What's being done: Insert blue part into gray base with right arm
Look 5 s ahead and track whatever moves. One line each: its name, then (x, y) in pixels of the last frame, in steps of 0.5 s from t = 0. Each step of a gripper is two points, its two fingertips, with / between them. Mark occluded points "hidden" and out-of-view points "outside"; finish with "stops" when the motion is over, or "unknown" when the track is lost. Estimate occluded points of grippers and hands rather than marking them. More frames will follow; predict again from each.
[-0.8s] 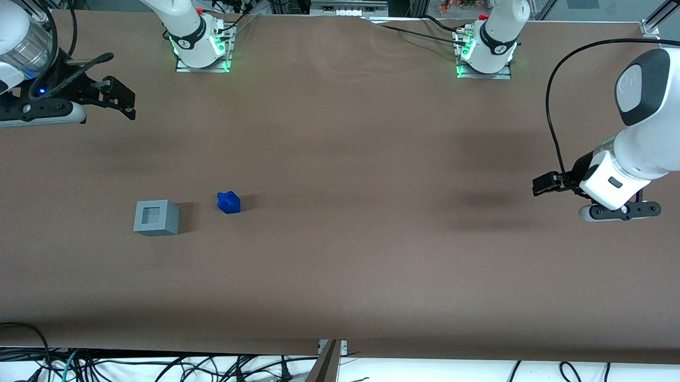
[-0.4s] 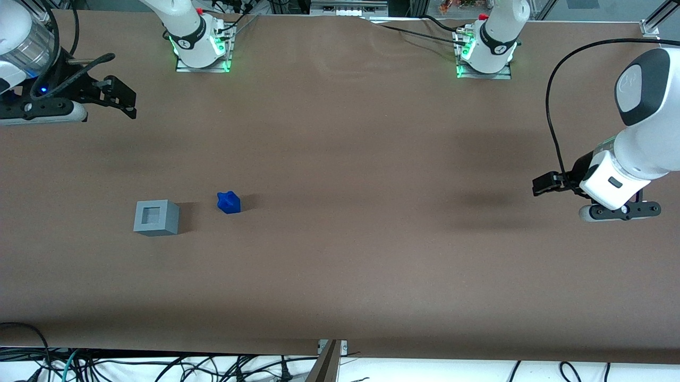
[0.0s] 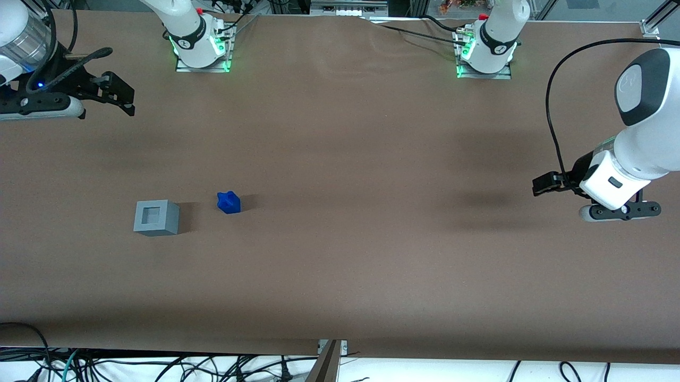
blue part: (228, 203) (228, 203) (228, 203) (228, 203) (228, 203) (228, 203) (228, 203) (228, 203) (224, 201) (195, 205) (151, 213)
gripper: (86, 115)/(130, 112) (85, 114)/(130, 110) (88, 114)/(132, 111) (89, 115)/(133, 111) (110, 136)/(151, 131) (171, 182)/(205, 176) (206, 204)/(236, 199) (217, 209)/(243, 204) (221, 207)/(236, 204) (166, 209)/(184, 206) (122, 220)/(139, 217)

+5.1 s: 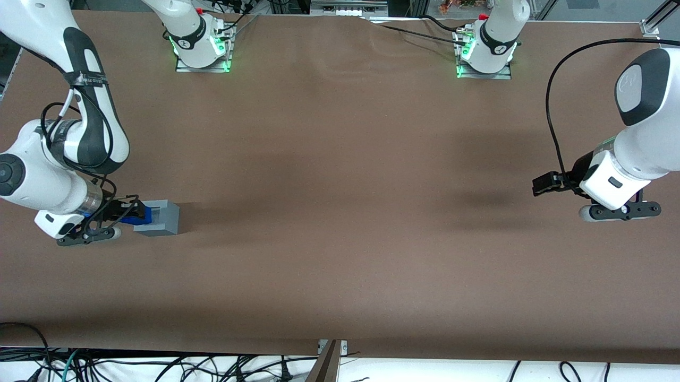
blue part: (138, 215) (145, 214) (148, 212) (147, 216) (144, 229) (143, 230) (143, 231) (144, 234) (173, 234) (218, 231) (219, 235)
gripper: (127, 220)/(143, 217) (132, 218)/(148, 216) (135, 216)/(151, 214) (134, 216)/(152, 214) (131, 217)/(159, 213) (124, 223)/(153, 219) (126, 222)/(154, 219) (133, 226)/(149, 224) (174, 223)/(190, 222) (214, 224)/(230, 224) (198, 231)/(225, 232)

